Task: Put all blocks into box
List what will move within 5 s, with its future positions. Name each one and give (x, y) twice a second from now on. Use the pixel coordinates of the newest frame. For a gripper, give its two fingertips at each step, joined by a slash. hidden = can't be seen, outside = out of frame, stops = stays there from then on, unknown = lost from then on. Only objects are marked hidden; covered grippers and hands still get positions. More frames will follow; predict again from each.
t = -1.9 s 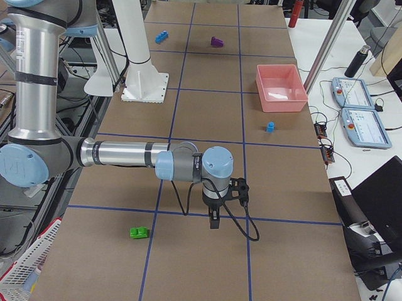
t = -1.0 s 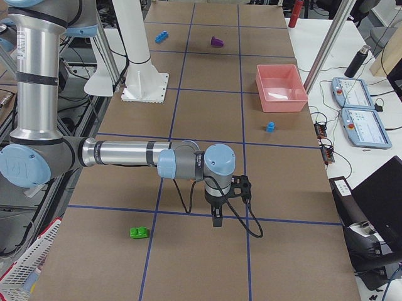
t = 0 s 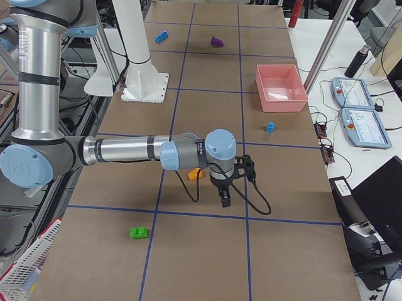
orange block: (195, 174) (195, 174) (195, 174) (195, 175) (199, 169) (210, 157) (222, 144) (237, 127) (259, 104) (280, 82) (280, 87)
robot's right gripper: (220, 181)/(225, 203) (221, 166)/(228, 186) (209, 158)/(215, 175) (199, 162)/(204, 178) (197, 164)/(201, 176) (198, 167)/(200, 172) (214, 149)/(216, 154) (243, 115)/(245, 120) (270, 84)/(271, 88) (284, 77)/(285, 80) (284, 83)/(286, 88)

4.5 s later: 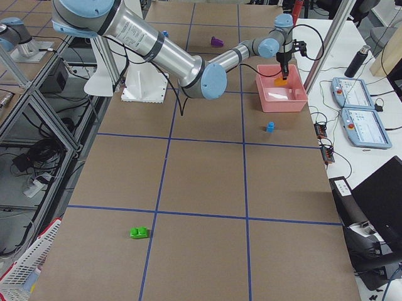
orange block: (280, 82) (280, 87) (281, 93) (281, 97) (281, 97) (281, 97) (281, 97) (281, 97) (281, 97) (281, 97) hidden
purple block: (217, 42) (217, 42) (217, 42) (217, 42) (217, 42) (217, 42) (217, 42) (224, 43) (246, 47) (268, 50) (274, 60)
robot's left gripper: outside outside outside (230, 12)/(227, 17) (224, 27)/(221, 33) (217, 37)/(215, 42) (216, 41)/(215, 43) (221, 41)/(221, 43) (241, 42)/(241, 43) (266, 47)/(268, 49) (276, 54)/(279, 57)
robot's right gripper: (284, 77)/(285, 80) (284, 83)/(286, 88) (283, 75)/(286, 86) (269, 78)/(273, 88) (246, 101)/(250, 113) (234, 113)/(239, 126) (233, 115)/(238, 128) (237, 118)/(242, 131) (247, 120)/(253, 133) (253, 118)/(259, 131) (255, 118)/(261, 130)

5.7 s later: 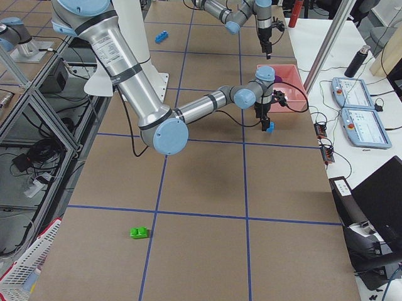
small blue block: (270, 127) (270, 127) (270, 127) (271, 126) (276, 123) (286, 105) (286, 92) (275, 92) (266, 93) stops
robot's left gripper: (260, 51)/(263, 57) (245, 42)/(245, 47) (243, 42)/(244, 47) (243, 42)/(243, 48) (243, 42)/(243, 48) (243, 42)/(243, 48) (243, 42)/(243, 48) (243, 42)/(243, 48) (241, 41)/(241, 47) (228, 32)/(228, 38) (213, 24)/(211, 30)
robot's right gripper: (259, 118)/(265, 130) (266, 118)/(270, 130) (269, 119)/(270, 130) (269, 124)/(270, 129) (272, 122)/(273, 127) (288, 103)/(288, 108) (288, 84)/(287, 88) (283, 78)/(283, 88) (278, 76)/(278, 87) (262, 78)/(264, 89) (239, 95)/(241, 108)

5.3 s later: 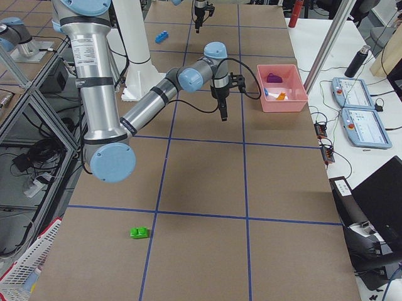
robot's left gripper: (202, 26)/(199, 32) (185, 27)/(179, 32) (172, 32)/(164, 36) (165, 29)/(156, 32) (167, 29)/(156, 31) (168, 29)/(157, 32) (168, 30)/(158, 33) (167, 33)/(156, 36) (166, 34)/(156, 37) (164, 36)/(156, 38) (161, 37)/(157, 38)
robot's right gripper: (223, 106)/(226, 119) (209, 113)/(211, 127) (206, 114)/(209, 127) (207, 113)/(210, 126) (207, 112)/(210, 126) (208, 111)/(211, 125) (209, 108)/(212, 122) stops

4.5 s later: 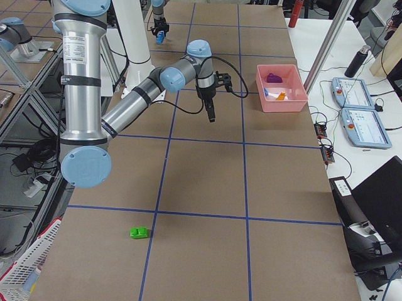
long blue block: (160, 38) (160, 38) (160, 39) (172, 39) (187, 38) (202, 38) (225, 41) (250, 44) (268, 49) (275, 56) (278, 94)
robot's left gripper: (164, 36)/(156, 38) (161, 37)/(157, 38) (160, 38)/(157, 40) (162, 46)/(160, 48) (177, 50)/(176, 51) (202, 43)/(201, 43) (223, 43)/(223, 43) (243, 44)/(245, 45) (269, 52)/(272, 54) (274, 59)/(279, 63) (262, 52)/(267, 59)
robot's right gripper: (209, 108)/(212, 121) (209, 108)/(213, 121) (209, 108)/(213, 122) (209, 108)/(213, 122) (210, 110)/(213, 123) (209, 111)/(213, 125) (210, 118)/(215, 131) (215, 133)/(223, 148) (215, 143)/(223, 159) (212, 147)/(220, 163) (204, 156)/(210, 172)

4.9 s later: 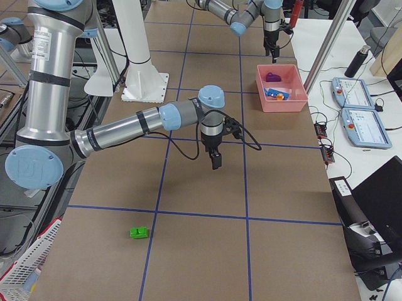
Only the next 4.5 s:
green block: (139, 233) (139, 233) (139, 233) (139, 233) (139, 233) (139, 233) (139, 233) (141, 231) (153, 219) (163, 210)
robot's left gripper: (265, 54)/(270, 61) (239, 37)/(238, 44) (225, 21)/(222, 27) (224, 19)/(220, 25) stops
robot's right gripper: (206, 154)/(213, 170) (191, 167)/(195, 185) (171, 192)/(174, 211) (152, 210)/(153, 230) (141, 217)/(142, 238) (136, 221)/(137, 242) (134, 222)/(136, 242) (135, 228)/(136, 238) (143, 225)/(144, 232) (168, 202)/(170, 209)

